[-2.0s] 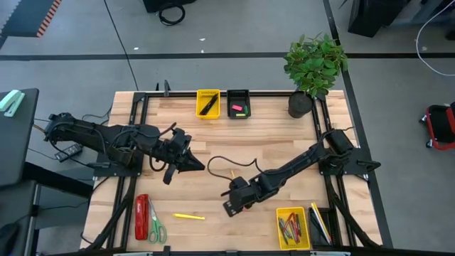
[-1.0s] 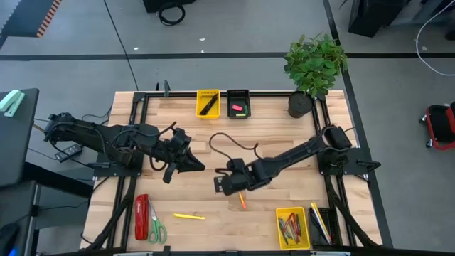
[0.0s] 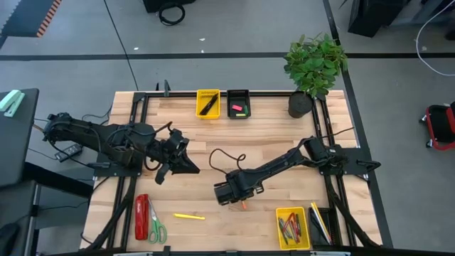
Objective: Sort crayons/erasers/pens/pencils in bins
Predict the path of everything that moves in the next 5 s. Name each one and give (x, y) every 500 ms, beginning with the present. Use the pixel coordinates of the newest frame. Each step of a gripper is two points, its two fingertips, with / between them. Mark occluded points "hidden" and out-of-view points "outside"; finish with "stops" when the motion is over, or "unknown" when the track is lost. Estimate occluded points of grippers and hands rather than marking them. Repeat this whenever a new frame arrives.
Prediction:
orange pencil with pink eraser: (239, 190) (239, 190) (238, 190) (238, 190) (238, 190) (239, 190) (242, 189) (259, 205) (269, 215) hidden hidden
robot's right gripper: (236, 197)/(243, 195) (238, 197)/(243, 195) (241, 197)/(241, 196) (244, 198)/(244, 197) (251, 190)/(251, 190) (234, 191)/(236, 190) (238, 201)/(241, 199) (237, 200)/(241, 199) (254, 224)/(255, 220) (251, 218)/(251, 214) (252, 224)/(252, 220)

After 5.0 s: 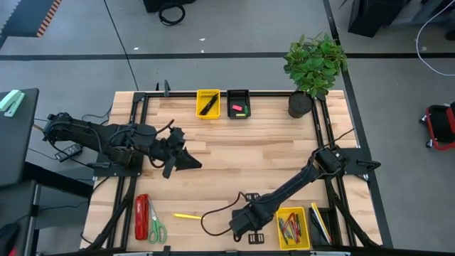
robot's left gripper: (202, 165)/(202, 166) (197, 175)/(197, 176) (196, 178)/(196, 178) (196, 179)/(195, 180) (196, 179)/(196, 179) (196, 178)/(196, 179) (197, 177)/(197, 178) (196, 179)/(196, 180) (191, 186)/(191, 187) stops
robot's right gripper: (252, 224)/(252, 220) (252, 231)/(252, 227) (260, 246)/(259, 242) (258, 238)/(257, 234) (252, 220)/(252, 216) (253, 219)/(252, 214) (264, 220)/(263, 216) (257, 227)/(255, 223) (255, 224)/(254, 220) stops

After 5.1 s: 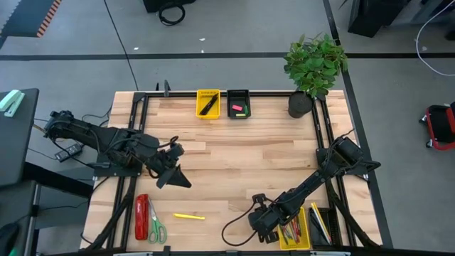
orange pencil with pink eraser: hidden hidden (288, 181) hidden (315, 221) (321, 225) (320, 225) stops
robot's left gripper: (191, 186)/(191, 187) (191, 186)/(191, 187) (194, 180)/(194, 181) (197, 173)/(197, 174) (199, 171)/(199, 171) (202, 166)/(202, 166) (202, 164)/(201, 166) (202, 164)/(201, 166) (200, 171)/(199, 173) (197, 179)/(196, 181) (197, 179)/(196, 181)
robot's right gripper: (256, 222)/(255, 219) (255, 218)/(255, 217) (256, 187)/(256, 185) (279, 179)/(280, 178) (299, 203)/(300, 202) (303, 205)/(305, 204) (302, 207)/(307, 202) (300, 223)/(304, 219) (298, 249)/(298, 242) (293, 250)/(292, 242) (284, 253)/(284, 241)

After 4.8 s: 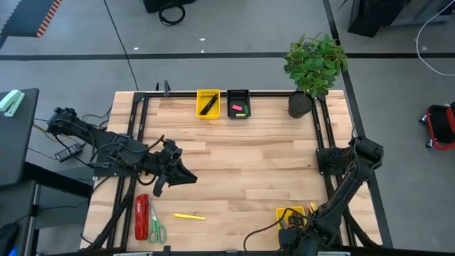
robot's left gripper: (197, 179)/(196, 181) (197, 180)/(196, 181) (197, 180)/(196, 182) (196, 181)/(196, 183) (196, 181)/(196, 182) (178, 193)/(177, 195) (176, 194)/(175, 205) (180, 205)/(180, 214) (178, 213)/(178, 221) (179, 211)/(179, 218) (184, 210)/(184, 213)
robot's right gripper: outside/(289, 245) (279, 248)/(279, 237) (287, 238)/(286, 226) (282, 235)/(281, 224) (280, 234)/(279, 224) (280, 228)/(282, 217) (269, 196)/(273, 188) (270, 189)/(274, 181) (273, 190)/(277, 181) stops

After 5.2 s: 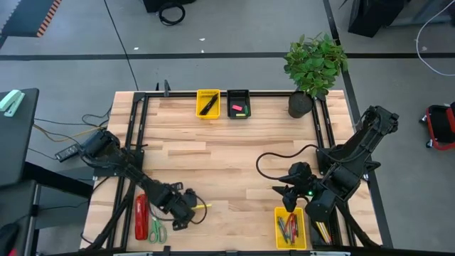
yellow pen: (196, 208) (214, 189) (216, 190) (216, 190) (216, 190) (216, 190) (218, 188) (223, 162) (230, 132) (231, 128) (231, 128)
robot's left gripper: (186, 208)/(186, 210) (210, 165)/(210, 165) (215, 172)/(215, 174) (211, 180)/(206, 185) (218, 177)/(213, 181) (215, 173)/(210, 177) (211, 178)/(210, 179) (212, 159)/(211, 160) (209, 116)/(209, 116) (221, 128)/(223, 131) (220, 126)/(225, 132)
robot's right gripper: (273, 187)/(278, 179) (284, 204)/(289, 198) (289, 209)/(294, 203) (288, 208)/(293, 201) (289, 208)/(293, 202) (289, 209)/(294, 203) (289, 209)/(294, 203) (290, 210)/(294, 203) (291, 209)/(295, 203) (283, 172)/(290, 168) (287, 143)/(293, 140)

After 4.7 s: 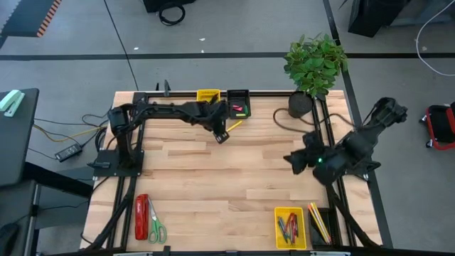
yellow pen: (231, 128) (231, 128) (232, 129) (233, 130) (235, 134) (219, 115) (204, 103) stops
robot's left gripper: (219, 126)/(222, 130) (220, 128)/(226, 134) (219, 134)/(224, 140) (223, 134)/(226, 137) (227, 144)/(227, 145) (208, 123)/(209, 123) (195, 111)/(196, 112) (198, 107)/(202, 110) (205, 105)/(209, 108) (188, 115)/(188, 116) (183, 130)/(183, 130)
robot's right gripper: (284, 159)/(290, 155) (286, 138)/(293, 136) (286, 146)/(291, 142) (286, 149)/(291, 143) (288, 150)/(293, 142) (289, 147)/(294, 139) (289, 145)/(294, 137) (288, 137)/(294, 129) (285, 130)/(291, 124) (305, 121)/(305, 120) (293, 141)/(293, 141)

